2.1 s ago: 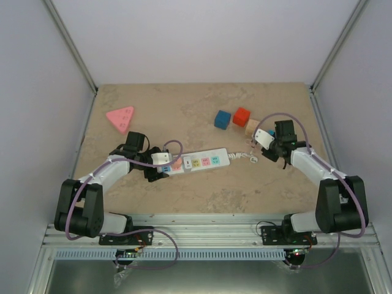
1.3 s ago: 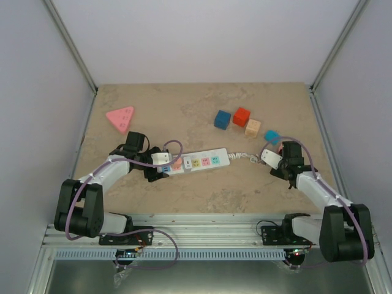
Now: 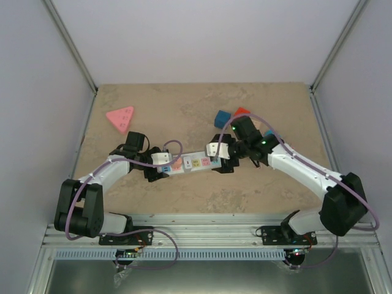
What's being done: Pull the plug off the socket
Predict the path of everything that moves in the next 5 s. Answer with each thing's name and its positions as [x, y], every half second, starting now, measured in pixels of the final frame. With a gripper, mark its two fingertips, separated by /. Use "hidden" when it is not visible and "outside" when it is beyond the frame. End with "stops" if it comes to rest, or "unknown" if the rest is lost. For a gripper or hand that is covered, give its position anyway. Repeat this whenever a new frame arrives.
robot's right gripper: [213, 169]/[210, 145] [194, 169]/[190, 146] [190, 174]/[186, 153] [188, 173]/[185, 158] [187, 171]/[185, 159] stops

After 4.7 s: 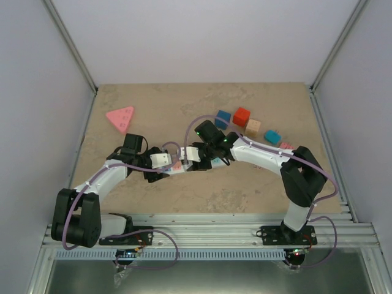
white power strip: [193, 162] [193, 162] [193, 162] [193, 161] [192, 160] [192, 160] [189, 158] [182, 155] [175, 154] stops
white square plug: [187, 162] [187, 163] [187, 163] [188, 162] [188, 161] [212, 143] [241, 131] [248, 134] hidden hidden hidden
salmon cube plug: [176, 164] [176, 164] [176, 164] [176, 163] [175, 162] [175, 161] [173, 159] [166, 157] [160, 157] stops
robot's left gripper: [165, 156]/[168, 175] [165, 156]/[169, 174] [165, 157]/[169, 175] [164, 156]/[168, 174] [164, 155]/[168, 173] [163, 155]/[167, 173] [162, 155]/[166, 173] [156, 152]/[160, 170] [145, 153]/[152, 170] stops
robot's right gripper: [188, 170]/[185, 158] [189, 169]/[187, 157] [189, 171]/[186, 159] [189, 171]/[186, 159] [191, 172]/[188, 160] [207, 151]/[207, 139] [246, 137]/[249, 125] [259, 142]/[262, 130] [254, 146]/[254, 135] [252, 149]/[252, 139] [250, 153]/[251, 138]

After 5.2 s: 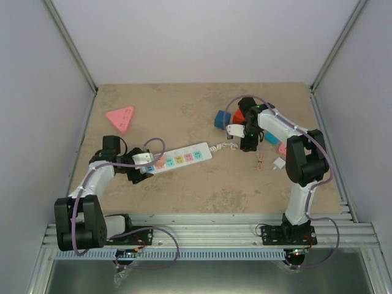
white power strip: [175, 159] [182, 163] [190, 164] [194, 161] [194, 162] stops
salmon cube plug: [159, 160] [164, 162] [171, 162] [176, 158] [176, 159] [176, 160] stops
robot's left gripper: [147, 157]/[152, 175] [151, 158]/[155, 176] [160, 157]/[162, 175] [164, 151]/[167, 169] [165, 152]/[167, 171] [165, 154]/[167, 173] stops
robot's right gripper: [245, 151]/[245, 135] [213, 162]/[210, 139] [187, 162]/[184, 140] [178, 167]/[176, 148] [176, 166]/[175, 152] [176, 164]/[175, 157] [176, 165]/[175, 159] [175, 164]/[174, 158] [176, 166]/[175, 160] [176, 167]/[175, 161] [179, 165]/[178, 159]

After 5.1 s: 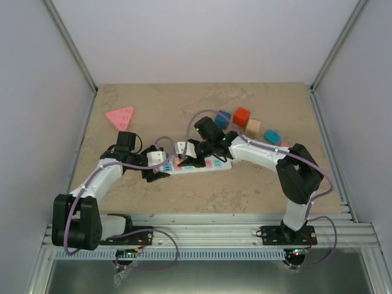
white power strip: [195, 164] [195, 164] [196, 163] [196, 162] [196, 162] [196, 162] [195, 162] [194, 162] [191, 161] [183, 160] [171, 157]
salmon cube plug: [179, 161] [178, 160] [178, 160] [179, 159] [177, 159] [178, 159] [178, 159] [176, 160] [179, 156] [190, 144] [199, 132]
robot's left gripper: [166, 156]/[169, 174] [166, 155]/[168, 174] [166, 155]/[169, 174] [167, 154]/[170, 173] [166, 154]/[168, 173] [165, 154]/[168, 173] [166, 154]/[169, 173] [165, 155]/[168, 174] [163, 154]/[167, 173] [155, 153]/[159, 171] [143, 160]/[150, 177]
robot's right gripper: [179, 165]/[178, 159] [177, 166]/[176, 159] [178, 165]/[177, 159] [180, 163]/[179, 157] [177, 164]/[176, 158] [178, 163]/[177, 157] [180, 163]/[178, 156] [177, 164]/[175, 158] [177, 164]/[176, 157] [193, 144]/[193, 138] [199, 137]/[199, 130]

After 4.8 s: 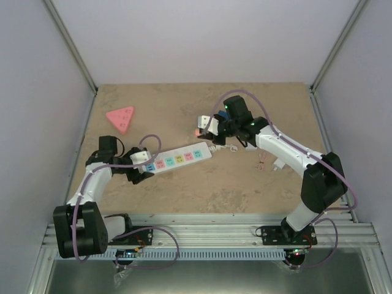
white power strip: [175, 159] [161, 152] [153, 137] [144, 125] [143, 122] stops
salmon cube plug: [199, 132] [200, 133] [203, 132] [211, 135] hidden hidden hidden hidden hidden hidden [229, 138]
robot's left gripper: [147, 157]/[153, 174] [134, 158]/[145, 172] [129, 150]/[143, 160] [122, 141]/[138, 147] [123, 140]/[138, 144] [120, 140]/[138, 145] [116, 138]/[135, 144] [113, 133]/[134, 140] [113, 132]/[134, 139] [112, 131]/[133, 138] [116, 120]/[136, 128]
robot's right gripper: [199, 137]/[199, 130] [199, 136]/[200, 130] [203, 135]/[204, 128] [211, 135]/[212, 129] [218, 139]/[219, 133] [218, 139]/[220, 133] [222, 142]/[223, 136] [227, 139]/[229, 133] [227, 142]/[230, 132] [224, 146]/[229, 127] [228, 132]/[239, 111]

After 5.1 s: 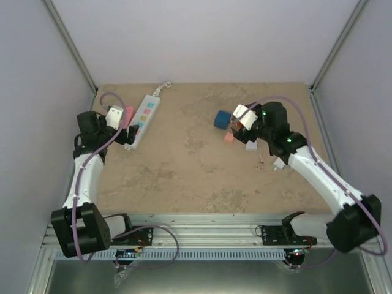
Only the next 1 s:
robot's left gripper: [117, 118]/[138, 126] [121, 119]/[144, 127] [109, 131]/[135, 135]
robot's right gripper: [232, 128]/[246, 107] [254, 132]/[276, 115] [283, 134]/[312, 123]

